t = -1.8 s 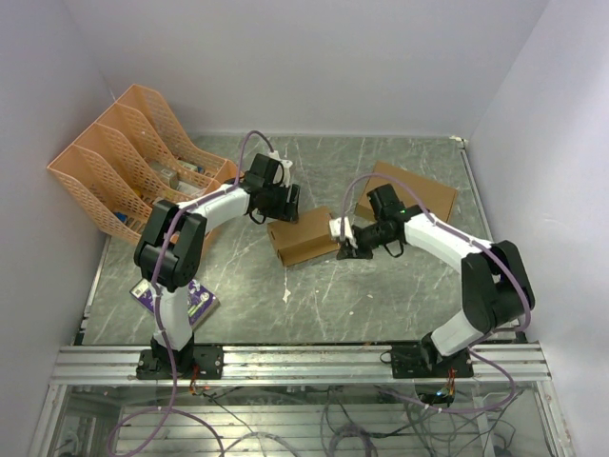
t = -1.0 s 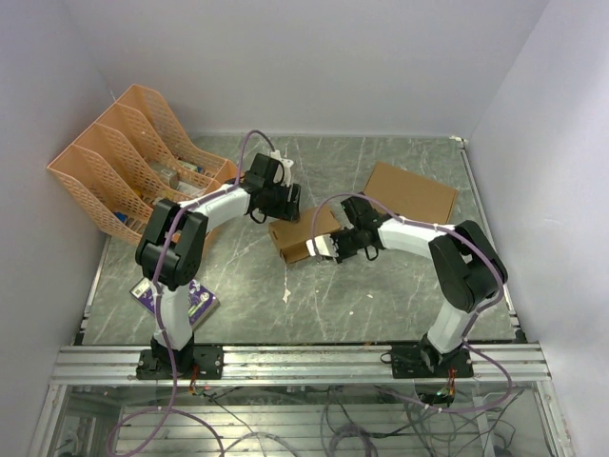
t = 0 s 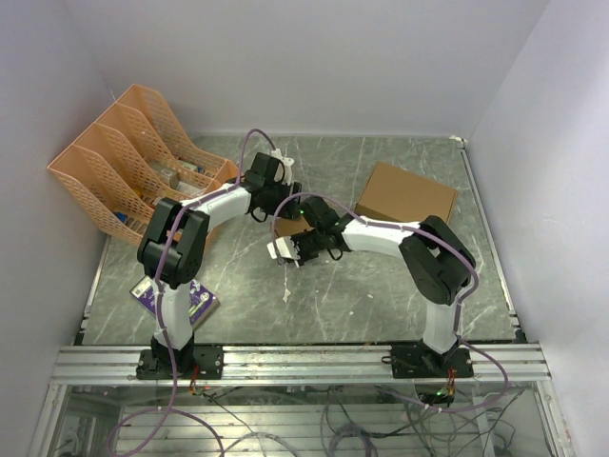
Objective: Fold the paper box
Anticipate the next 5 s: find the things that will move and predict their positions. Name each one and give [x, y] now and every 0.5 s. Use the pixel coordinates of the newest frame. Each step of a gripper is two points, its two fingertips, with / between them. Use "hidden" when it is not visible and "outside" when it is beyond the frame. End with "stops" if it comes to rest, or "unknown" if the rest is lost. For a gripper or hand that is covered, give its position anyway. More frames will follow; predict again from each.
robot's left gripper: [284, 215]/[301, 219] [284, 214]/[301, 218] [284, 213]/[301, 218] [284, 213]/[301, 218] [284, 213]/[301, 218] [285, 213]/[302, 218] [278, 195]/[297, 197] [290, 211]/[306, 212] [288, 230]/[306, 232] [282, 212]/[298, 209] [296, 214]/[310, 213]
robot's right gripper: [288, 257]/[288, 256] [323, 243]/[322, 241] [348, 245]/[348, 244] [341, 220]/[341, 219] [346, 245]/[345, 244] [340, 225]/[340, 224] [348, 226]/[348, 222] [342, 227]/[344, 224] [336, 222]/[338, 216] [334, 213]/[334, 210] [327, 214]/[327, 211]

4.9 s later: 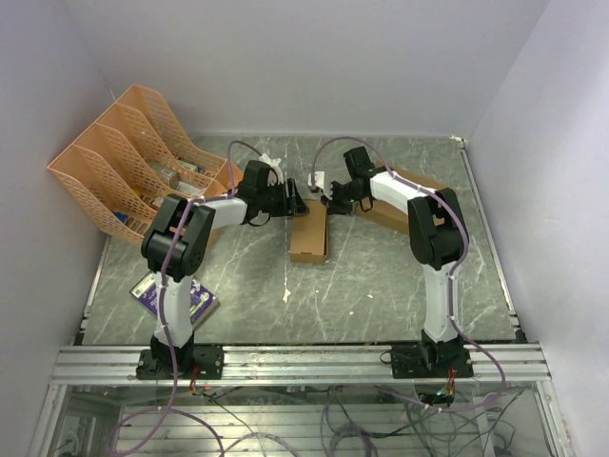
small brown cardboard box: [309, 231] [309, 232] [308, 232] [307, 231] [305, 230] [304, 230] [308, 229] [312, 228] [313, 224] [313, 217] [295, 197]
robot's left gripper: [297, 214]/[310, 213] [278, 209]/[296, 207] [282, 249]/[299, 246] [290, 250]/[306, 248] [269, 222]/[292, 219] [264, 224]/[281, 216] [262, 232]/[278, 223] [279, 239]/[293, 229] [292, 239]/[306, 230] [300, 237]/[309, 232] [271, 177]/[290, 180]
robot's right gripper: [326, 214]/[326, 212] [338, 239]/[339, 231] [332, 264]/[332, 262] [321, 260]/[321, 258] [341, 231]/[348, 216] [315, 223]/[333, 219] [316, 226]/[324, 227] [325, 227]/[330, 229] [327, 227]/[331, 229] [332, 225]/[341, 227] [383, 179]/[395, 170]

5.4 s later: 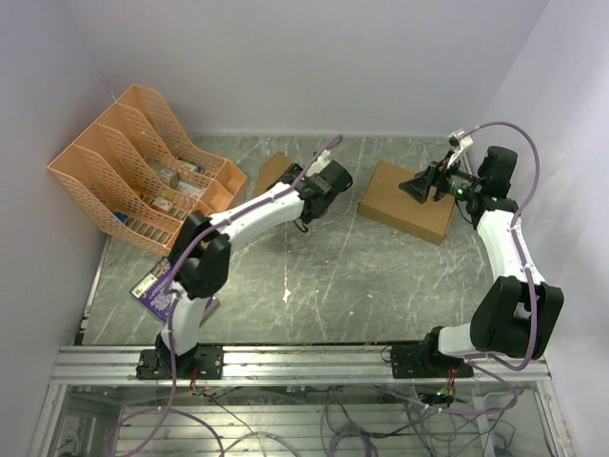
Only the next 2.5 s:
small brown cardboard box: [275, 178] [277, 199] [280, 210] [283, 217] stops
robot's left gripper: [269, 191]/[282, 201] [273, 207]/[287, 225] [294, 229]/[318, 247] [256, 146]/[283, 146] [211, 78]/[243, 87] [216, 88]/[247, 96]
robot's right gripper: [401, 184]/[415, 175] [408, 185]/[421, 177] [407, 191]/[421, 181] [434, 143]/[466, 118] [462, 91]/[504, 74] [467, 89]/[508, 79]

